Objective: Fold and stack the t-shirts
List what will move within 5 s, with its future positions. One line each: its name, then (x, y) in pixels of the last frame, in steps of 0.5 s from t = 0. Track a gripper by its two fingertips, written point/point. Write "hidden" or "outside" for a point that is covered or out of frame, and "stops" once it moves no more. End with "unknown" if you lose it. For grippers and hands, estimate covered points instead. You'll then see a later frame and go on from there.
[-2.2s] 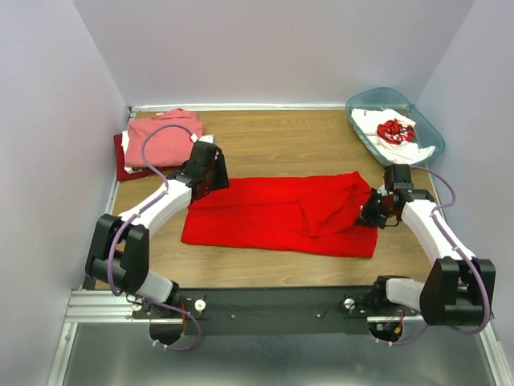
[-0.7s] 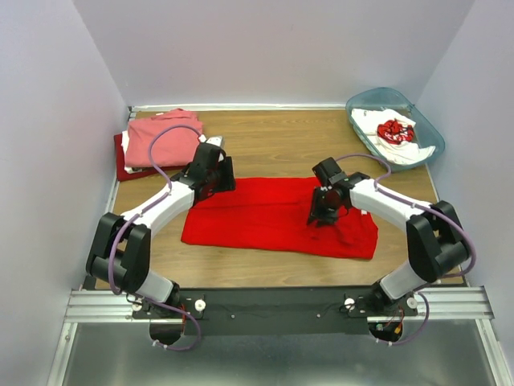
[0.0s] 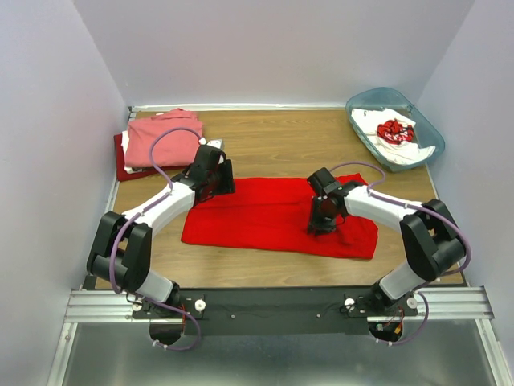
bright red t-shirt: (283, 215) (283, 215) (282, 218) (282, 218) (282, 218) (286, 211) (287, 197) (291, 194) (295, 194) stops
robot's left gripper: (220, 187)/(234, 186) (220, 188)/(234, 187) (220, 188)/(234, 187) (220, 191)/(234, 190) (225, 196)/(239, 195) (225, 201)/(238, 200) (236, 214)/(249, 213) (263, 233)/(276, 232) (282, 246)/(296, 247) (276, 215)/(292, 217) (248, 222)/(263, 224)
robot's right gripper: (309, 232)/(314, 234) (312, 233)/(312, 233) (304, 235)/(304, 235) (299, 228)/(311, 232) (323, 209)/(335, 215) (325, 194)/(338, 199) (311, 155)/(323, 159) (293, 136)/(304, 140) (281, 135)/(293, 139) (280, 134)/(295, 138) (297, 165)/(314, 169)

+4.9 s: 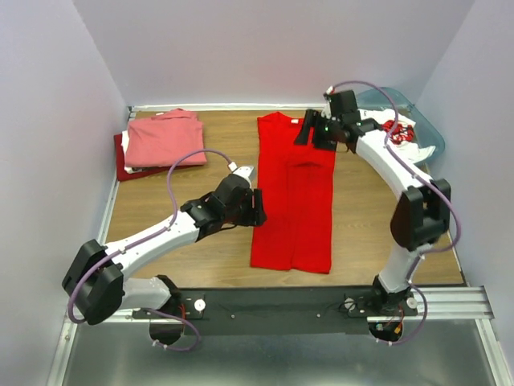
bright red t-shirt: (295, 192) (295, 192) (295, 192) (295, 192) (295, 192) (295, 192) (295, 192) (295, 192) (294, 193) (294, 189) (294, 180)
robot's left gripper: (250, 216)/(266, 218) (247, 228)/(262, 232) (243, 231)/(258, 235) (241, 235)/(255, 238) (241, 235)/(255, 238) (241, 240)/(254, 244) (246, 256)/(256, 258) (252, 259)/(258, 261) (258, 263)/(258, 263) (256, 263)/(256, 263) (260, 229)/(260, 229)
robot's right gripper: (295, 145)/(312, 149) (317, 224)/(336, 231) (327, 249)/(344, 257) (331, 260)/(343, 267) (326, 266)/(337, 271) (327, 271)/(328, 271) (326, 271)/(326, 271) (325, 271)/(325, 271) (325, 271)/(325, 271) (327, 264)/(327, 264) (321, 239)/(321, 239)

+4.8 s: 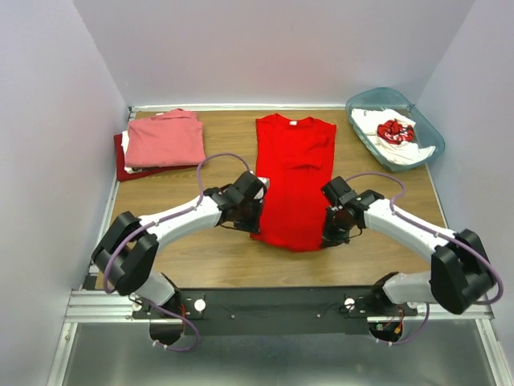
bright red t-shirt: (294, 183) (293, 177) (293, 171) (294, 167) stops
robot's left gripper: (259, 233)/(259, 233) (262, 217)/(262, 217) (264, 198)/(264, 198) (260, 179)/(260, 179) (259, 177)/(259, 177) (244, 158)/(262, 159) (247, 187)/(265, 188) (247, 199)/(264, 200) (244, 204)/(261, 205) (244, 205)/(260, 206) (245, 201)/(261, 202)
robot's right gripper: (322, 246)/(322, 246) (317, 217)/(317, 217) (323, 198)/(323, 198) (325, 183)/(325, 183) (325, 177)/(325, 177) (315, 162)/(328, 165) (291, 172)/(304, 174) (307, 193)/(321, 197) (321, 202)/(334, 206) (325, 213)/(334, 216) (328, 212)/(329, 212)

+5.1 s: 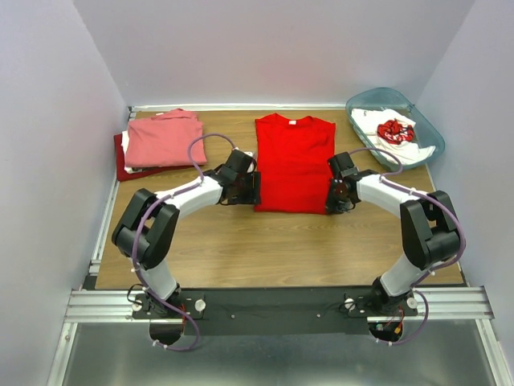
bright red t-shirt: (294, 164) (294, 164) (294, 164) (294, 167) (295, 171) (297, 184) (297, 196) (299, 200) (299, 198) (298, 193) (298, 193)
robot's left gripper: (245, 202)/(260, 202) (247, 207)/(259, 208) (253, 207)/(258, 207) (262, 210)/(262, 210) (259, 211)/(259, 211) (262, 219)/(262, 219) (261, 232)/(261, 232) (261, 224)/(261, 224) (261, 215)/(261, 215) (256, 181)/(262, 181) (234, 162)/(256, 160)
robot's right gripper: (328, 212)/(329, 212) (328, 212)/(329, 212) (328, 212)/(329, 212) (329, 212)/(329, 212) (335, 211)/(335, 211) (341, 213)/(341, 213) (346, 210)/(346, 210) (346, 200)/(346, 200) (342, 188)/(342, 188) (333, 165)/(338, 167) (323, 144)/(341, 151)

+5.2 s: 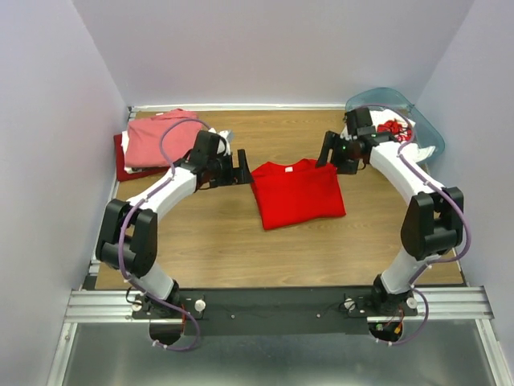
bright red t-shirt: (298, 193) (298, 193) (298, 193) (298, 193) (299, 193) (302, 190) (289, 181) (260, 171) (231, 160) (204, 149) (185, 141)
robot's left gripper: (232, 181)/(253, 180) (246, 197)/(264, 196) (253, 209)/(270, 206) (260, 207)/(276, 203) (273, 206)/(284, 203) (276, 200)/(276, 200) (262, 186)/(262, 186) (228, 161)/(228, 161) (203, 146)/(203, 146) (172, 142)/(172, 142) (159, 128)/(159, 128)
robot's right gripper: (316, 166)/(335, 172) (303, 193)/(320, 198) (304, 204)/(321, 209) (303, 204)/(321, 210) (303, 204)/(320, 210) (303, 204)/(320, 210) (303, 201)/(321, 207) (305, 200)/(323, 205) (309, 213)/(327, 218) (309, 214)/(327, 219) (310, 217)/(328, 223)

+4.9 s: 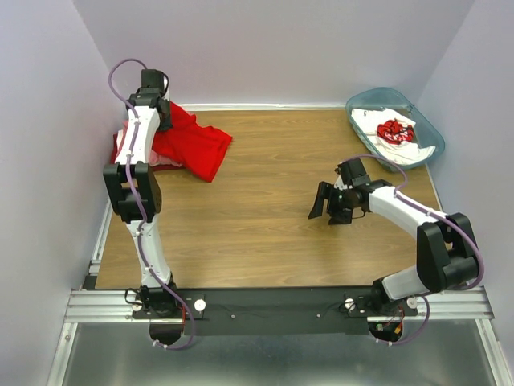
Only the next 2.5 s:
bright red t-shirt: (190, 144) (166, 131) (156, 129) (157, 134) (157, 140) (157, 141)
robot's left gripper: (161, 131)/(161, 131) (133, 125)/(133, 125) (115, 125)/(115, 125) (99, 130)/(117, 124) (92, 133)/(113, 125) (149, 131)/(172, 128)
robot's right gripper: (310, 217)/(328, 222) (311, 220)/(328, 226) (310, 220)/(328, 226) (310, 220)/(327, 226) (309, 217)/(327, 224) (313, 195)/(332, 202)

